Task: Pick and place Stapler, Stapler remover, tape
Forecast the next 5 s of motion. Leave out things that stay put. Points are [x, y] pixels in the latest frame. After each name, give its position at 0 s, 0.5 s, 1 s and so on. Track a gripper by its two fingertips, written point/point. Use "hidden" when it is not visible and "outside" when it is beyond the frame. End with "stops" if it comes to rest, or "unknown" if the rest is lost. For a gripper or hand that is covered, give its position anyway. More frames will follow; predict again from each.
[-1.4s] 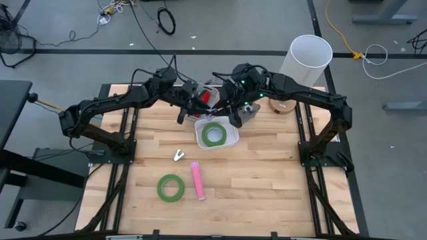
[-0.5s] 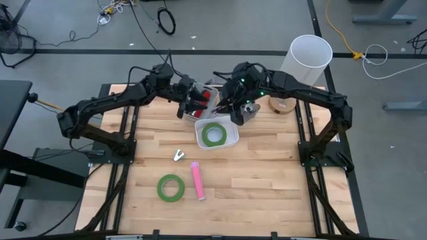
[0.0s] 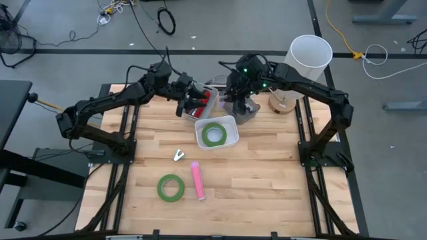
purple staple remover: [222, 101] [227, 103] [232, 105] [236, 107] [237, 106] [241, 105] stops
robot's left gripper: [208, 97]/[206, 104] [208, 97]/[206, 104] [208, 97]/[206, 104] [208, 97]/[206, 104] [208, 97]/[206, 104] [203, 108]/[202, 114] [188, 126]/[190, 131] [177, 136]/[183, 140] [176, 143]/[182, 148] [172, 146]/[178, 152] [173, 150]/[178, 155]
robot's right gripper: [224, 101]/[225, 96] [231, 94]/[232, 90] [237, 101]/[239, 97] [237, 98]/[239, 94] [235, 100]/[240, 92] [236, 92]/[242, 83] stops

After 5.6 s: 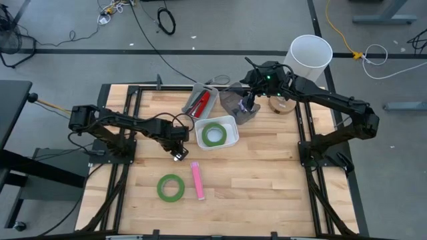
mint green staple remover: [179, 155] [178, 155] [177, 155] [182, 146] [186, 136] [189, 124] [194, 114] [200, 107] [203, 103] [205, 101] [208, 101]
robot's left gripper: [176, 150]/[179, 152] [177, 152]/[178, 152] [178, 152]/[178, 152] [181, 148]/[181, 148] [183, 135]/[183, 135] [189, 118]/[189, 118] [193, 109]/[193, 109] [198, 102]/[198, 102] [201, 99]/[201, 99] [202, 98]/[202, 98] [204, 97]/[204, 97]
robot's right gripper: [235, 92]/[240, 82] [235, 92]/[240, 82] [235, 92]/[240, 82] [235, 92]/[240, 82] [235, 92]/[240, 82] [235, 91]/[240, 82] [240, 88]/[245, 78] [249, 81]/[255, 71] stops

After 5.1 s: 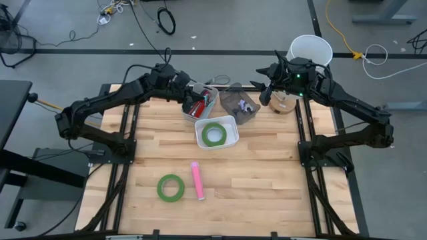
mint green staple remover: [208, 101] [216, 105] [220, 109] [218, 114] [214, 119] [220, 123] [226, 113] [229, 100] [230, 92] [232, 92] [230, 102]
robot's left gripper: [204, 97]/[204, 97] [212, 102]/[212, 102] [217, 106]/[217, 106] [214, 109]/[214, 109] [212, 115]/[212, 115] [218, 118]/[218, 118] [222, 109]/[222, 109] [226, 97]/[226, 97] [227, 88]/[227, 88] [228, 90]/[228, 90] [228, 89]/[229, 91]

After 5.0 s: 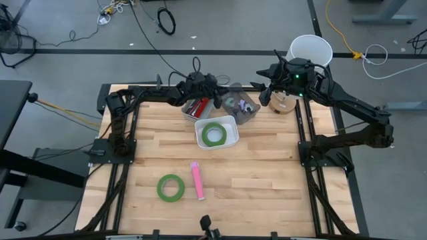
mint green staple remover: [230, 102] [238, 97] stops
robot's left gripper: [228, 89]/[229, 91] [225, 90]/[227, 96] [207, 106]/[208, 113] [200, 125]/[199, 135] [197, 138]/[192, 149] [195, 139]/[190, 151] [198, 143]/[189, 154] [198, 149]/[188, 158] [203, 152]/[192, 160] [204, 158]/[193, 165] [203, 168]/[191, 173]

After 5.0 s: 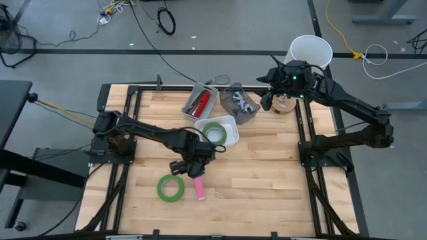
pink stapler: [197, 181] [197, 181] [197, 181] [196, 181] [196, 181] [203, 181] [211, 170] [212, 134] [203, 104] [199, 88] [200, 95]
robot's left gripper: [203, 168]/[191, 173] [203, 176]/[191, 179] [202, 176]/[190, 179] [201, 176]/[190, 179] [199, 176]/[193, 178] [205, 176]/[199, 180] [211, 164]/[206, 169] [210, 131]/[207, 137] [199, 102]/[198, 108] [196, 90]/[200, 93] [198, 101]/[203, 103]

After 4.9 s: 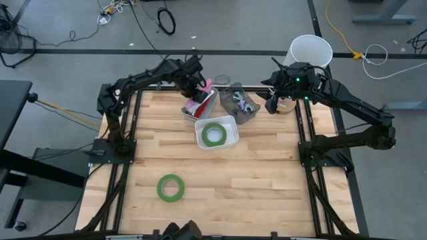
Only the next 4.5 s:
pink stapler: [199, 95] [201, 95] [202, 97] [202, 102] stops
robot's left gripper: [197, 99]/[201, 102] [199, 99]/[203, 101] [199, 101]/[204, 103] [199, 102]/[205, 103] [199, 96]/[208, 99] [203, 92]/[211, 98] [201, 113]/[206, 124] [193, 125]/[194, 138] [189, 141]/[188, 155] [185, 156]/[183, 169]

